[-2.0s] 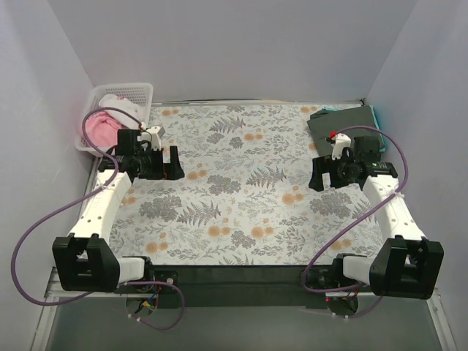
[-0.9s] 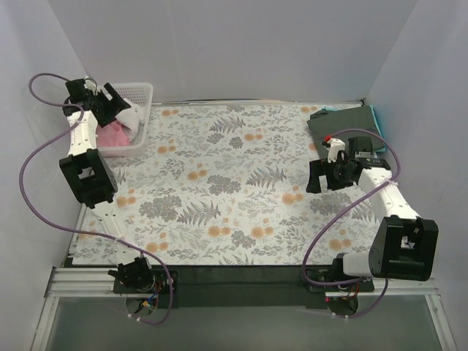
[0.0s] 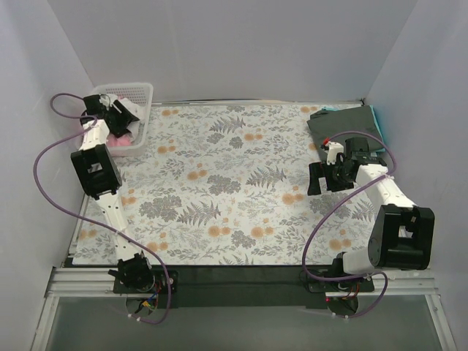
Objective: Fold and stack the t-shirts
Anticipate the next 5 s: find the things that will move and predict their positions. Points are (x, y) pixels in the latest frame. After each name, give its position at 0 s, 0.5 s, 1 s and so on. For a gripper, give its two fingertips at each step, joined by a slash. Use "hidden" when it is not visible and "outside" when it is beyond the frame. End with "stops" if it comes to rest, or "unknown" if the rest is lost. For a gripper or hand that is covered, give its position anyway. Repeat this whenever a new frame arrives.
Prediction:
white t-shirt: (127, 117) (130, 104) (128, 97) (137, 80) (148, 60) (221, 130) (237, 186) (237, 186) (238, 188) (237, 194) (237, 197)
pink t-shirt: (110, 131) (117, 128) stops
robot's left gripper: (136, 125)/(136, 113) (137, 95)/(137, 94) (126, 77)/(126, 77) (113, 46)/(113, 46) (146, 17)/(146, 17) (211, 93)/(211, 93) (165, 167)/(176, 153) (177, 169)/(192, 161) (193, 181)/(193, 181) (181, 184)/(190, 182) (174, 179)/(184, 176)
robot's right gripper: (309, 192)/(330, 189) (310, 193)/(331, 190) (309, 193)/(330, 189) (309, 192)/(329, 189) (309, 190)/(330, 186) (309, 186)/(330, 182) (308, 182)/(323, 174) (287, 196)/(299, 190) (296, 199)/(296, 199) (302, 174)/(310, 169) (288, 165)/(295, 161)

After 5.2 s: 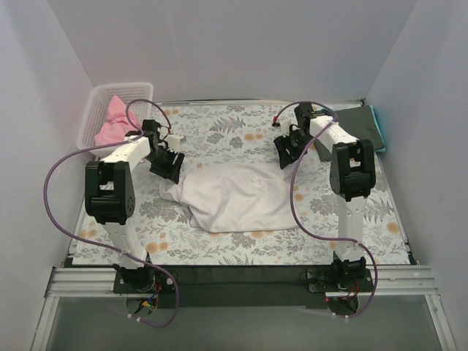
white t-shirt: (237, 197) (239, 195) (241, 193) (244, 195) (246, 199) (247, 201) (246, 200) (246, 199) (237, 185) (229, 170) (227, 163)
robot's left gripper: (173, 183)/(183, 180) (185, 173)/(185, 173) (182, 159)/(182, 159) (177, 202)/(185, 202) (188, 168)/(193, 166) (171, 229)/(171, 229) (177, 171)/(194, 166) (192, 169)/(205, 164) (200, 160)/(200, 160) (184, 124)/(184, 124) (184, 138)/(184, 138)
robot's right gripper: (281, 167)/(289, 163) (288, 165)/(288, 165) (307, 156)/(307, 156) (308, 201)/(314, 192) (306, 196)/(312, 188) (313, 206)/(313, 206) (313, 203)/(313, 203) (312, 201)/(312, 201) (313, 198)/(313, 198) (312, 179)/(312, 179) (288, 188)/(292, 183)

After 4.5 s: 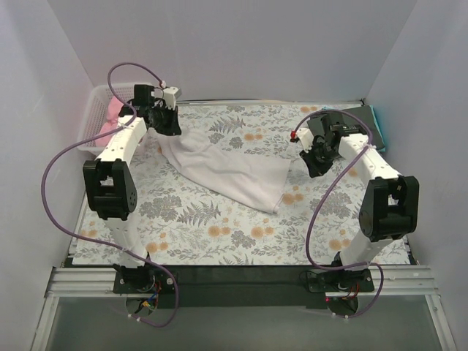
white t-shirt: (229, 170) (227, 163) (226, 155) (224, 147) (226, 139) (229, 168) (230, 171) (227, 166) (220, 149) (218, 116) (227, 144)
robot's left gripper: (185, 132)/(185, 132) (184, 137)/(184, 137) (184, 136)/(184, 136) (180, 100)/(180, 100) (148, 95)/(148, 95) (169, 217)/(169, 217) (166, 206)/(166, 206) (166, 202)/(166, 202) (159, 147)/(159, 147) (140, 86)/(140, 86) (106, 88)/(106, 88)
robot's right gripper: (310, 176)/(311, 175) (284, 190)/(289, 185) (277, 195)/(279, 193) (288, 139)/(288, 139) (306, 134)/(306, 134) (308, 212)/(312, 198) (301, 204)/(304, 194) (300, 207)/(300, 207) (302, 163)/(302, 163) (319, 102)/(319, 102) (384, 83)/(384, 83)

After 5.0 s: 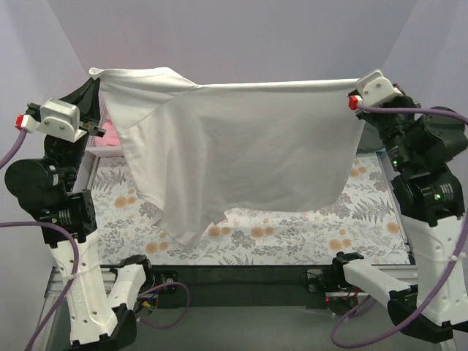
white t-shirt: (228, 146) (230, 161) (231, 176) (232, 181) (232, 181) (231, 177) (232, 182) (233, 189) (234, 196) (234, 200) (235, 203)
robot's left gripper: (105, 77)/(105, 77) (149, 99)/(149, 99) (179, 108)/(183, 107) (173, 125)/(184, 120) (171, 185)/(179, 181) (164, 181)/(171, 178) (162, 209)/(168, 206) (170, 173)/(175, 171) (169, 196)/(171, 195) (167, 141)/(174, 137) (171, 152)/(180, 146)
robot's right gripper: (378, 77)/(378, 77) (316, 122)/(316, 122) (302, 127)/(309, 118) (304, 133)/(315, 120) (303, 191)/(310, 182) (301, 190)/(308, 183) (307, 215)/(312, 205) (297, 182)/(303, 174) (293, 185)/(297, 180) (293, 144)/(300, 137) (299, 145)/(307, 138)

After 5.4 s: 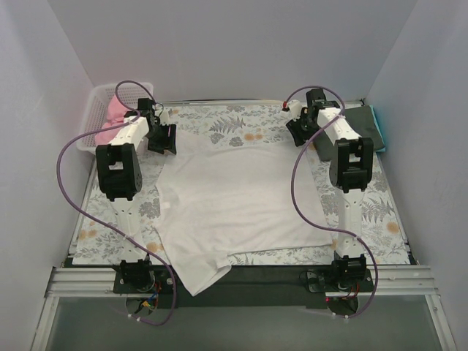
robot's left gripper: (171, 155)/(180, 149) (181, 153)/(187, 149) (179, 149)/(186, 145) (179, 143)/(188, 138) (184, 141)/(184, 141) (183, 133)/(183, 133) (179, 131)/(179, 131) (178, 163)/(178, 163) (178, 170)/(178, 170) (176, 154)/(184, 150) (180, 159)/(187, 154)
robot's right gripper: (297, 144)/(303, 139) (297, 143)/(297, 143) (297, 143)/(297, 143) (297, 143)/(297, 143) (297, 143)/(297, 143) (302, 142)/(302, 142) (305, 141)/(305, 141) (306, 165)/(306, 165) (306, 172)/(309, 169) (307, 162)/(311, 155) (303, 167)/(308, 160)

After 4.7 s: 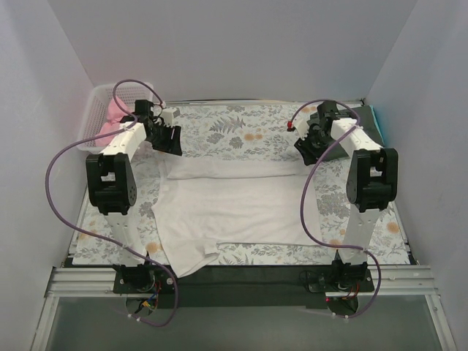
robot's left gripper: (178, 155)/(186, 151) (181, 159)/(187, 154) (183, 159)/(188, 155) (186, 155)/(186, 155) (184, 177)/(184, 177) (180, 200)/(181, 200) (184, 181)/(193, 178) (208, 186)/(217, 185) (216, 196)/(216, 196) (212, 196)/(218, 195) (209, 189)/(221, 186)
robot's right gripper: (305, 163)/(309, 157) (303, 168)/(307, 162) (302, 167)/(303, 166) (303, 166)/(303, 166) (307, 182)/(307, 182) (309, 189)/(311, 186) (308, 182)/(310, 177) (311, 183)/(311, 183) (311, 184)/(311, 184) (314, 191)/(315, 188) (309, 175)/(312, 168)

